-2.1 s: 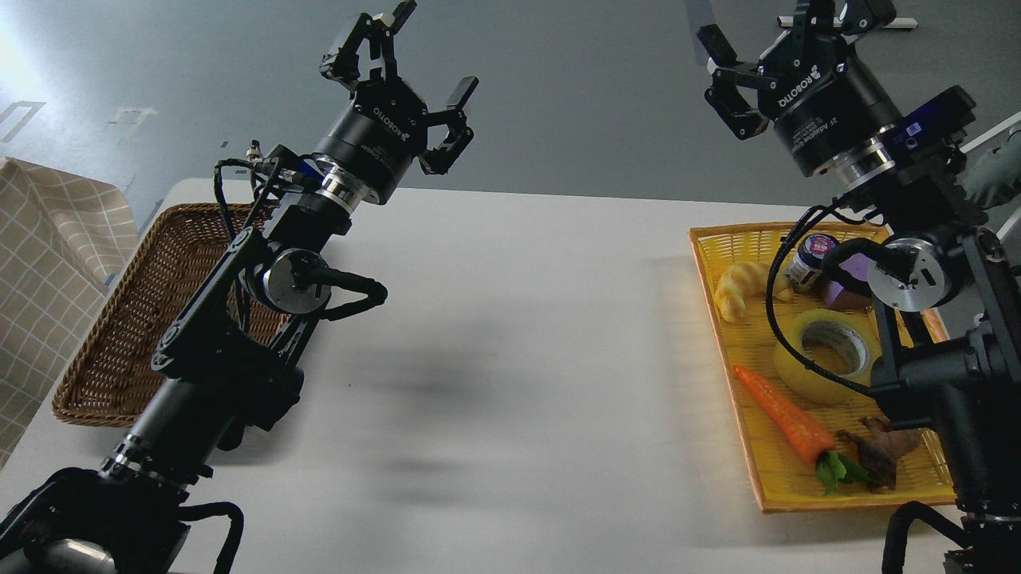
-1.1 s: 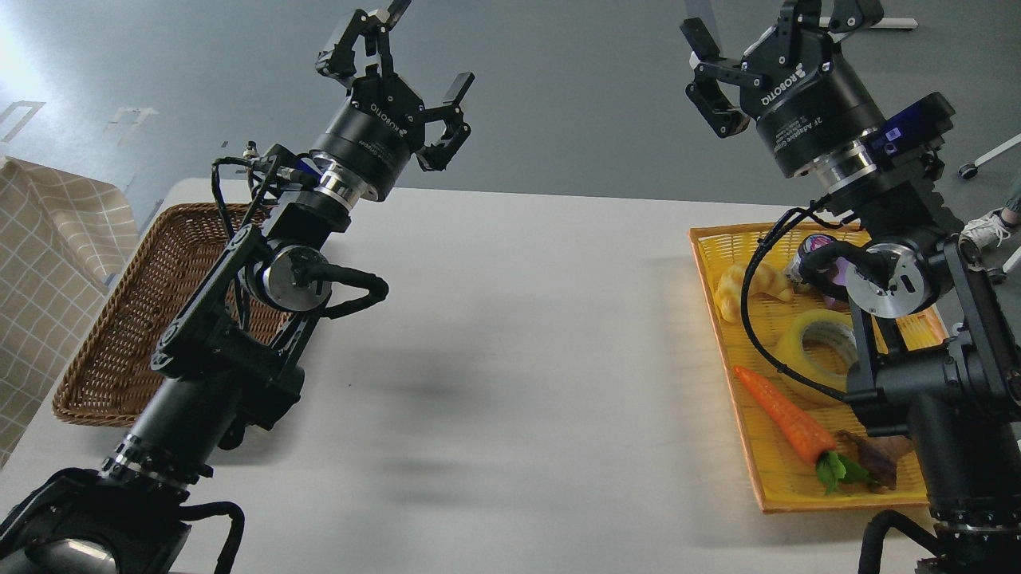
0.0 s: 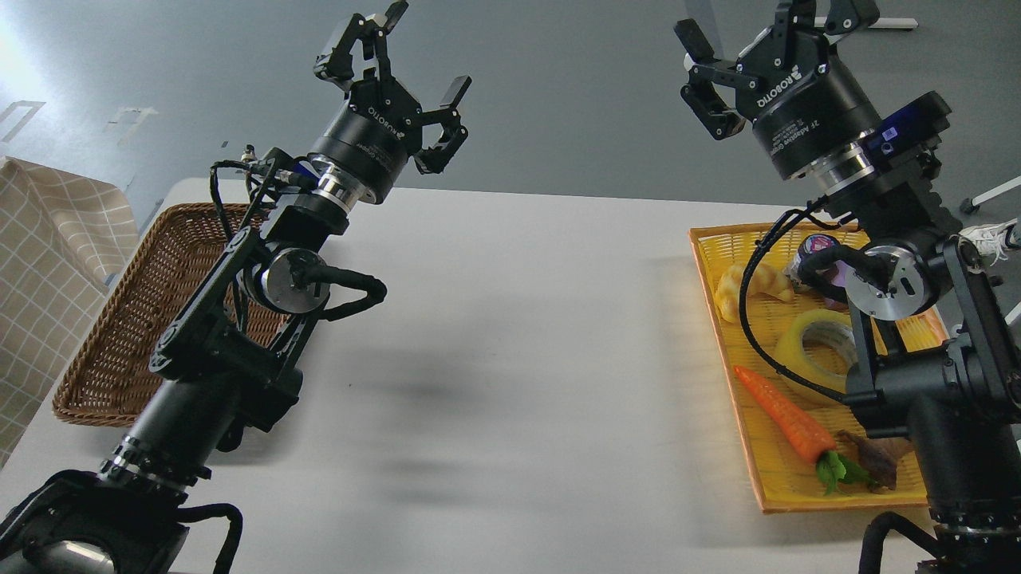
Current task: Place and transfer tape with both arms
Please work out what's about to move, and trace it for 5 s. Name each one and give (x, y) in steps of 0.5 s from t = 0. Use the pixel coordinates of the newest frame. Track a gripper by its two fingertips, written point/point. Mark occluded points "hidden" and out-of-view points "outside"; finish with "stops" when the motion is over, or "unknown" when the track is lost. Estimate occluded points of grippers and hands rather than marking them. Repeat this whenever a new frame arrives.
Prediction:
robot's left gripper: (400, 6)/(459, 74) (390, 14)/(449, 81) (372, 17)/(431, 84) (376, 22)/(435, 88) (375, 26)/(433, 92) (375, 28)/(434, 93) (376, 37)/(434, 101) (372, 46)/(430, 109) (366, 50)/(424, 112) stops
robot's right gripper: outside/(686, 15) outside/(695, 18) outside/(757, 25) outside/(885, 39) outside outside (905, 226)/(974, 226) (872, 289)/(934, 296) (851, 336)/(908, 342) (849, 344)/(901, 351) (835, 336)/(880, 340)

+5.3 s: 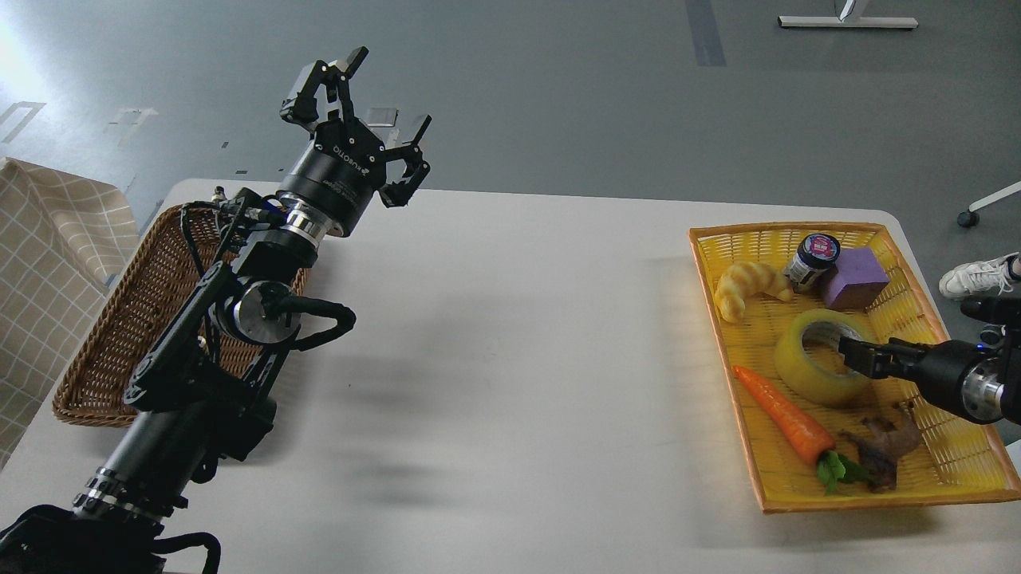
yellow tape roll: (826, 356) (826, 352) (823, 331) (740, 217) (578, 201) (525, 289) (510, 333) (513, 352) (514, 360) stops
robot's left gripper: (360, 52)/(419, 113) (358, 57)/(417, 117) (355, 58)/(414, 118) (356, 62)/(415, 122) (336, 53)/(398, 112) (313, 57)/(377, 114) (306, 63)/(370, 119) (305, 65)/(369, 121) (298, 70)/(363, 125) (296, 69)/(361, 124) (290, 66)/(355, 122)
robot's right gripper: (841, 345)/(881, 346) (852, 347)/(867, 347) (843, 328)/(856, 328) (835, 155)/(847, 155) (595, 182)/(607, 178) (521, 286)/(531, 279) (526, 311)/(537, 303) (517, 332)/(539, 318) (506, 329)/(541, 310) (509, 173)/(562, 163) (645, 19)/(679, 47)

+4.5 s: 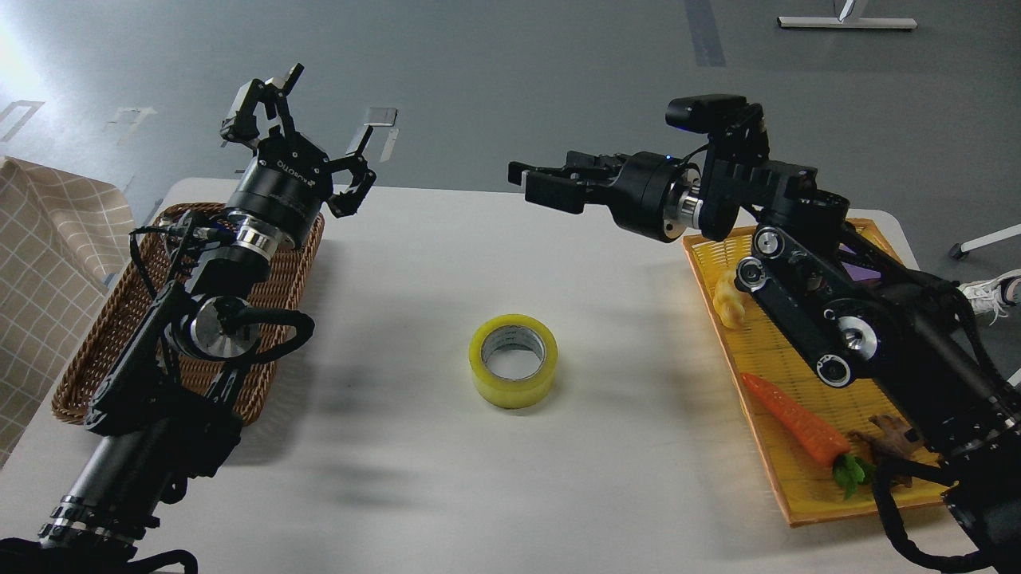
robot's left gripper: (293, 68)/(359, 123) (290, 65)/(355, 121) (244, 23)/(327, 75) outside/(307, 54) outside/(316, 45) (389, 9)/(375, 50) (473, 173)/(416, 169) (452, 283)/(396, 276) (493, 303)/(438, 300) (518, 306)/(461, 298) (517, 325)/(460, 314)
robot's right gripper: (514, 159)/(567, 151) (661, 6)/(690, 40) outside outside outside outside/(790, 3) outside outside outside outside outside

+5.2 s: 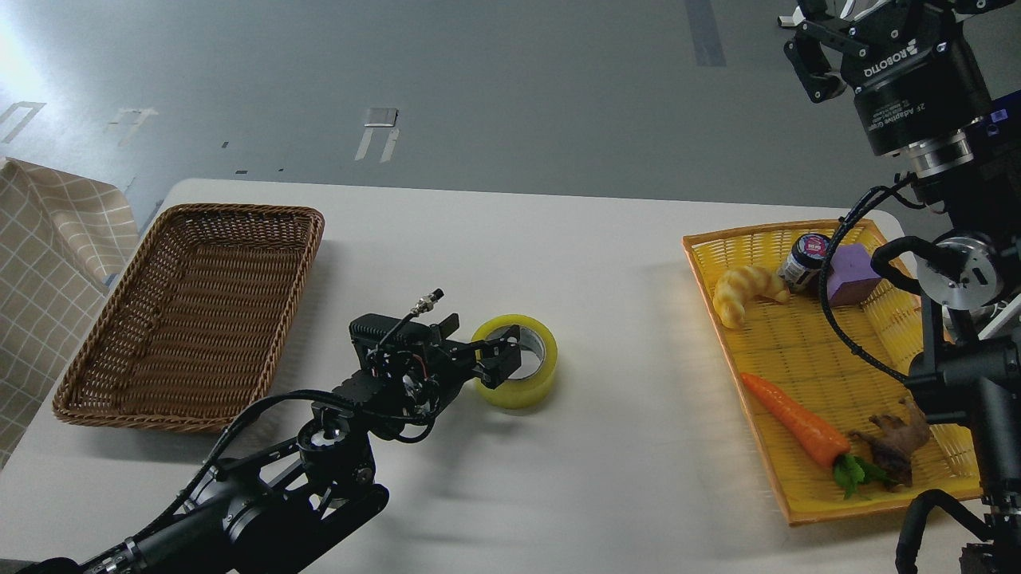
yellow tape roll: (514, 360) (514, 360) (513, 360) (507, 355) (510, 333) (465, 265) (333, 189) (229, 243) (212, 273) (216, 296) (219, 301)
robot's left gripper: (518, 329)/(462, 319) (516, 345)/(464, 333) (505, 342)/(477, 335) (494, 339)/(478, 335) (495, 318)/(490, 316) (441, 243)/(436, 241) (309, 164)/(303, 161) (210, 217)/(203, 214) (171, 265)/(159, 260) (202, 284)/(160, 266) (189, 261)/(140, 242)
robot's right gripper: outside outside outside outside outside outside outside outside outside/(800, 16) outside/(799, 26) outside/(798, 27)

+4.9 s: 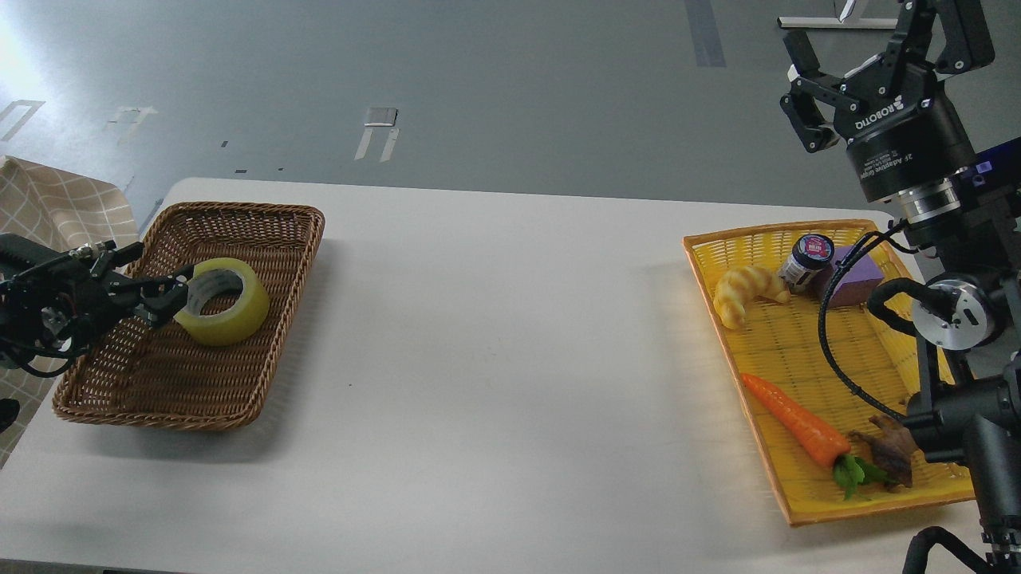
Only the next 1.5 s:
robot's left gripper: (190, 269)/(142, 250) (215, 160)/(160, 162) (215, 14)/(220, 73) outside
robot's right gripper: outside/(798, 27) outside/(800, 25) outside/(758, 32) outside/(761, 22)

